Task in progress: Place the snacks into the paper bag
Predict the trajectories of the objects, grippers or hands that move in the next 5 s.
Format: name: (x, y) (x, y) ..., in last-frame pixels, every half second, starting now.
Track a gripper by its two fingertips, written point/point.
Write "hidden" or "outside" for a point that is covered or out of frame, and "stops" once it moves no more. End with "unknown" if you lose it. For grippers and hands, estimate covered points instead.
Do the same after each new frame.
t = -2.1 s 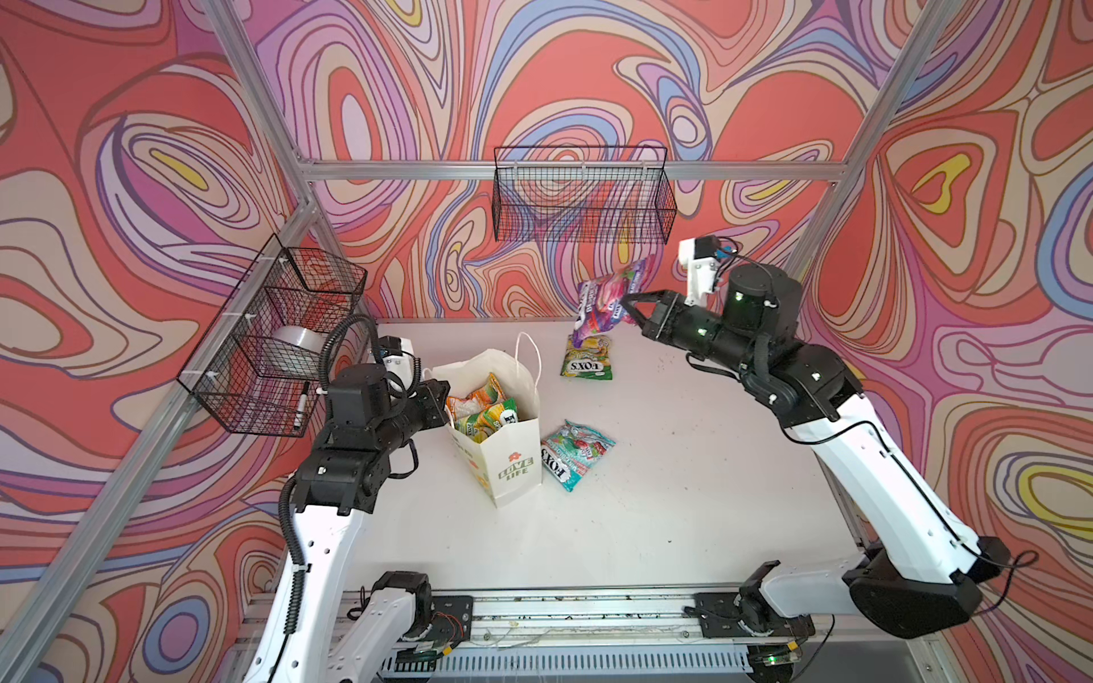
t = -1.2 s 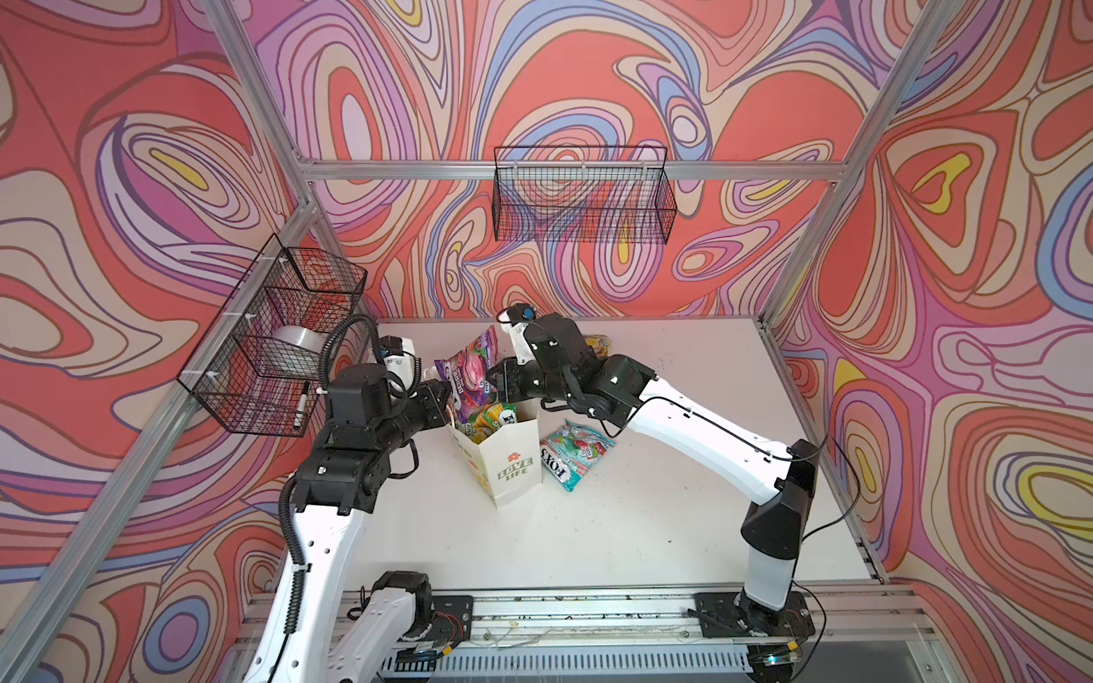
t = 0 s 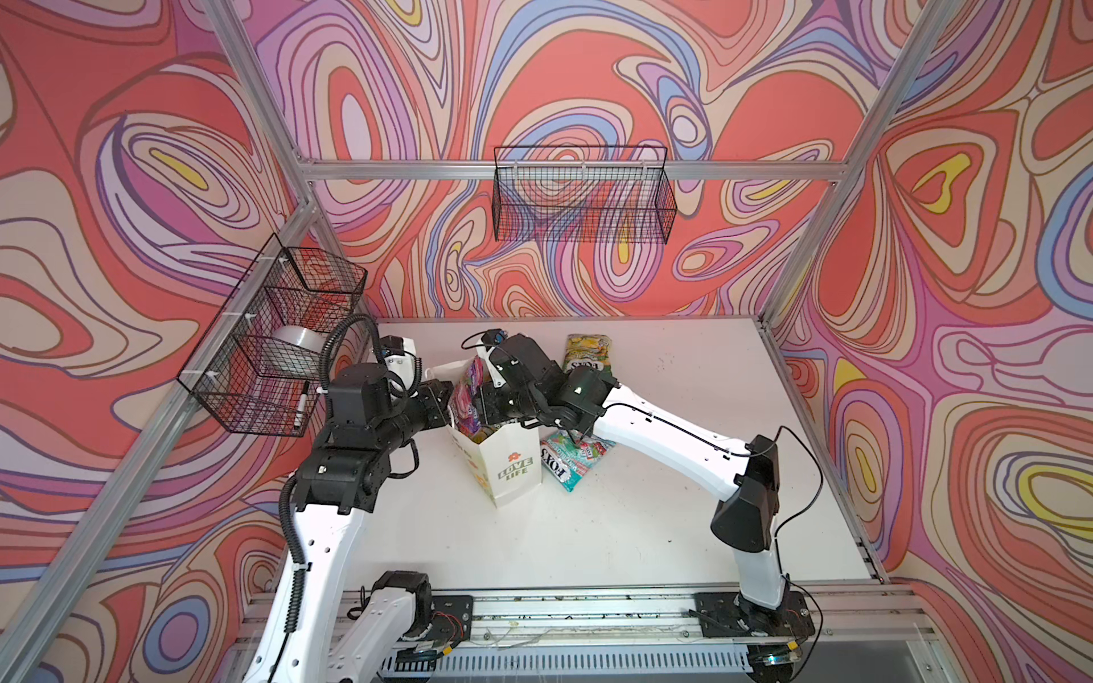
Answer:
robot's right gripper: (475, 400)/(475, 400) (492, 395)/(497, 395) (476, 378)/(495, 373) (479, 392)/(492, 388) (469, 387)/(490, 381) (542, 355)/(584, 343) (618, 418)/(653, 427) (597, 440)/(622, 455) (582, 436)/(597, 448) (585, 446)/(587, 448) (594, 426)/(596, 427)

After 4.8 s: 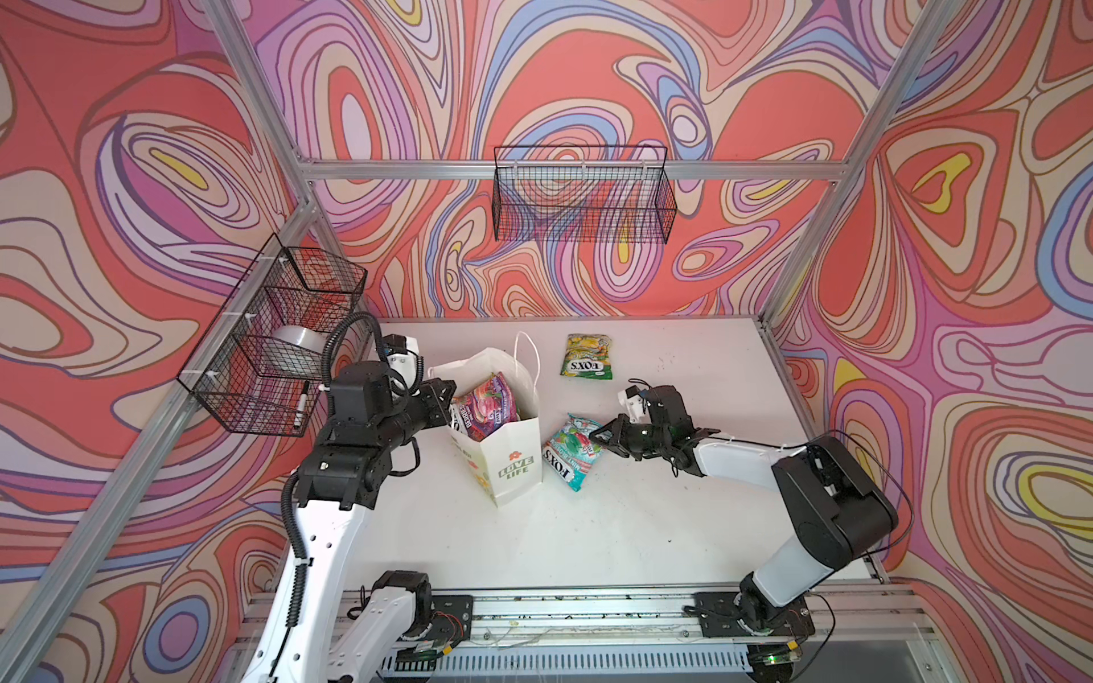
teal candy packet: (574, 451) (584, 422) (552, 379) (519, 336) (491, 356) (479, 372) (484, 385) (482, 401) (481, 405) (484, 415) (488, 417)
robot's right gripper: (589, 437)/(591, 439) (604, 408)/(605, 409) (613, 361)/(615, 361) (546, 325)/(548, 324) (489, 346)/(492, 346) (498, 351)/(501, 350) (494, 373)/(496, 372) (492, 389)/(494, 388) (497, 392)/(499, 391) (485, 400)/(505, 392) (470, 393)/(500, 378)

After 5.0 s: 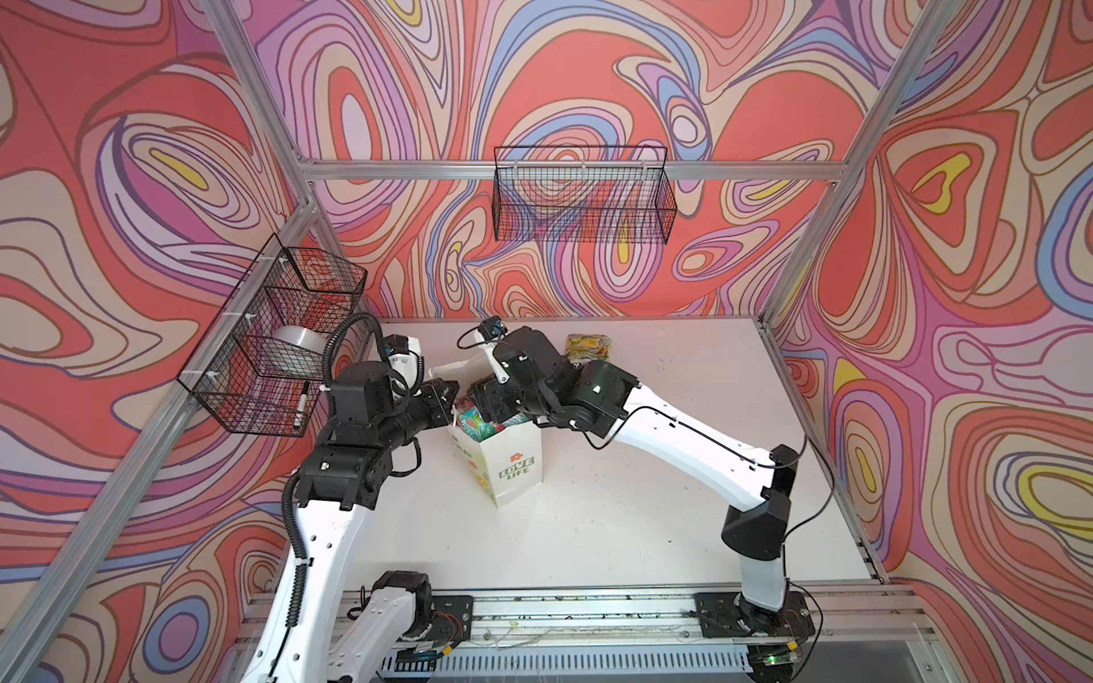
yellow-green candy packet: (586, 357) hidden (586, 357) (586, 357) (586, 357) (586, 357) (594, 357) (606, 358) (606, 351) (575, 346) (529, 346)
robot's right gripper: (470, 393)/(500, 378) (529, 338)/(579, 321) (605, 327)/(649, 330) (625, 356)/(653, 373) (604, 366)/(621, 383) (595, 368)/(601, 375) (598, 369)/(598, 369) (614, 349)/(614, 349) (614, 348)/(615, 348) (583, 302)/(583, 302) (482, 308)/(483, 308)

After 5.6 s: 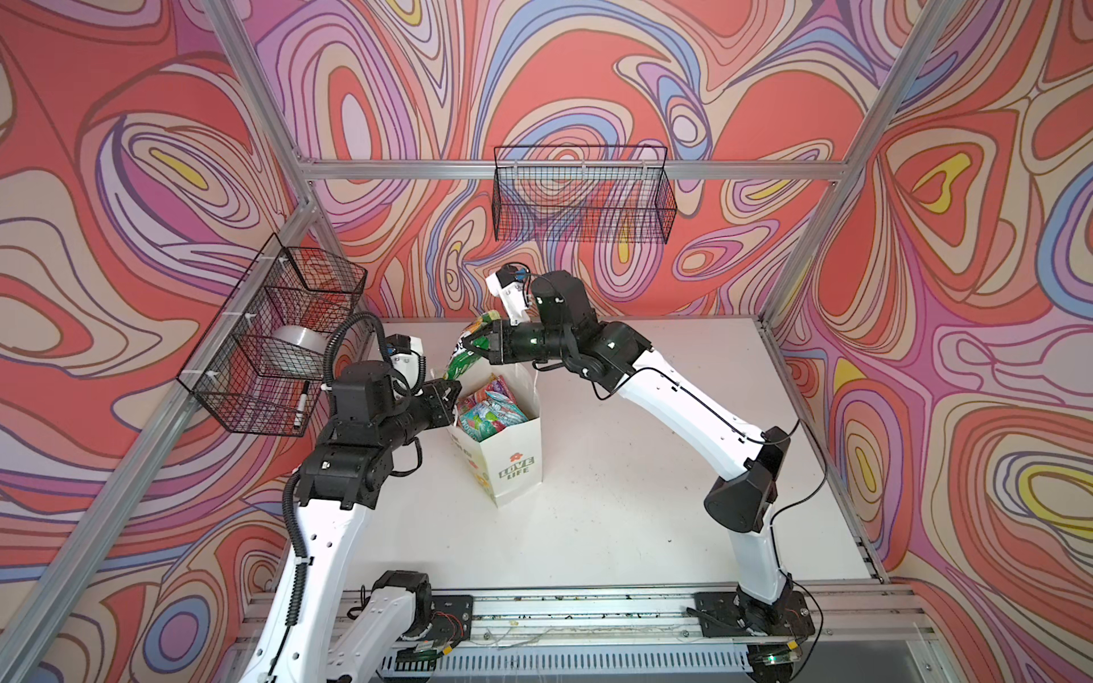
yellow-green candy packet: (473, 345) (471, 352) (480, 347) (475, 368) (477, 374) (474, 384) (474, 389) (475, 389) (475, 388) (482, 403) (485, 405)
robot's right gripper: (465, 342)/(465, 342) (459, 359)/(460, 359) (462, 357)/(462, 357) (474, 368)/(474, 368) (482, 372)/(483, 372) (470, 381)/(470, 381) (456, 396)/(471, 397) (464, 380)/(480, 378) (469, 363)/(478, 362) (485, 396)/(493, 395) (463, 372)/(505, 359)

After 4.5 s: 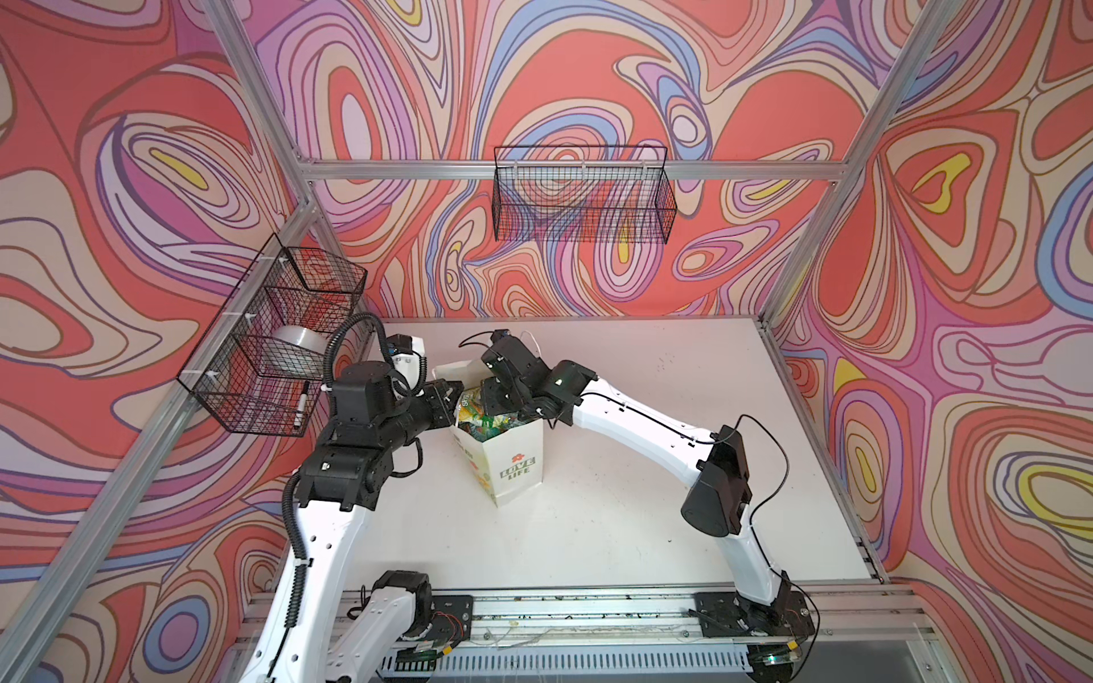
teal candy packet: (490, 420) (490, 420) (490, 420) (490, 420) (490, 420) (497, 417) (577, 388) (574, 412) stops
yellow-green candy packet: (482, 403) (485, 405) (485, 403) (485, 403) (485, 403) (490, 401) (574, 374) (574, 393) stops
white paper bag: (494, 430) (494, 430) (494, 430) (494, 430) (494, 430) (499, 427) (579, 403) (572, 417) stops
robot's left gripper: (460, 386)/(461, 386) (458, 385)/(459, 385) (459, 385)/(459, 385) (459, 385)/(459, 385) (459, 385)/(460, 385) (472, 375)/(473, 375) (536, 344)/(536, 344) (554, 361)/(554, 360) (550, 369)/(551, 369) (529, 373)/(567, 367) (447, 401)/(497, 399)
robot's right gripper: (485, 396)/(493, 395) (463, 372)/(505, 359) (521, 335)/(566, 326) (506, 372)/(525, 367) (517, 357)/(518, 357) (522, 351)/(522, 351) (585, 327)/(585, 327) (596, 354)/(596, 354) (605, 351)/(605, 351) (598, 348)/(632, 351) (659, 366)/(707, 374)

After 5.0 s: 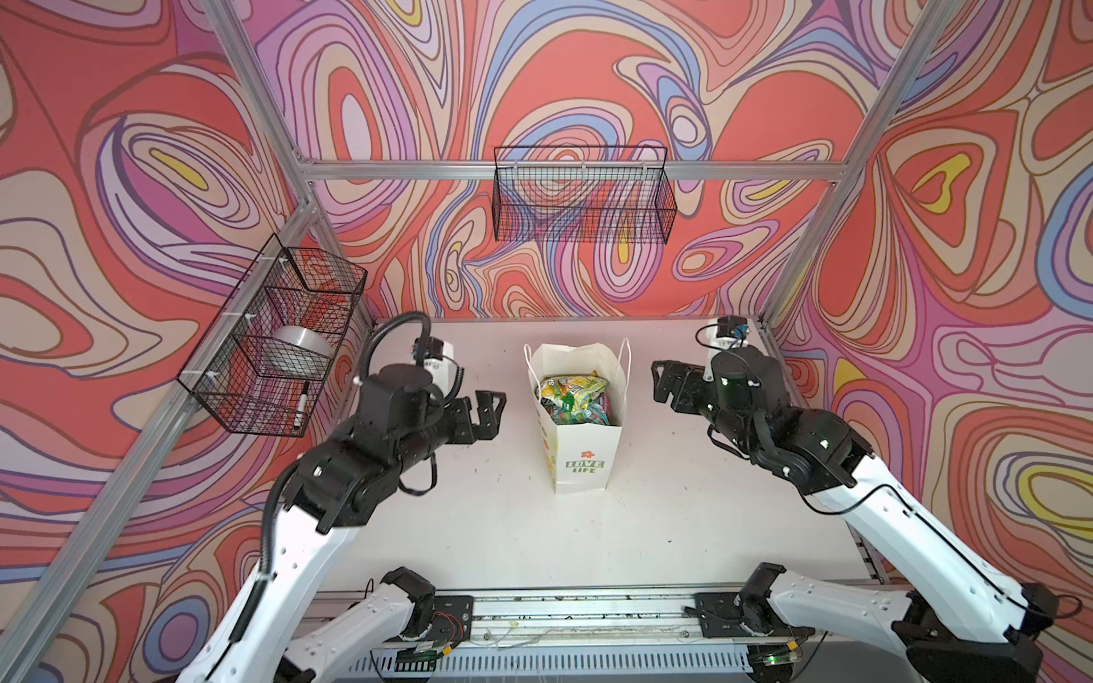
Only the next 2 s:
robot's left gripper: (455, 398)/(504, 397) (409, 431)/(456, 413) (393, 437)/(435, 422) (401, 423)/(444, 415) (405, 416)/(447, 410)
robot's right gripper: (654, 364)/(701, 372) (695, 381)/(742, 395) (711, 400)/(752, 414) (698, 397)/(737, 405) (693, 395)/(731, 400)

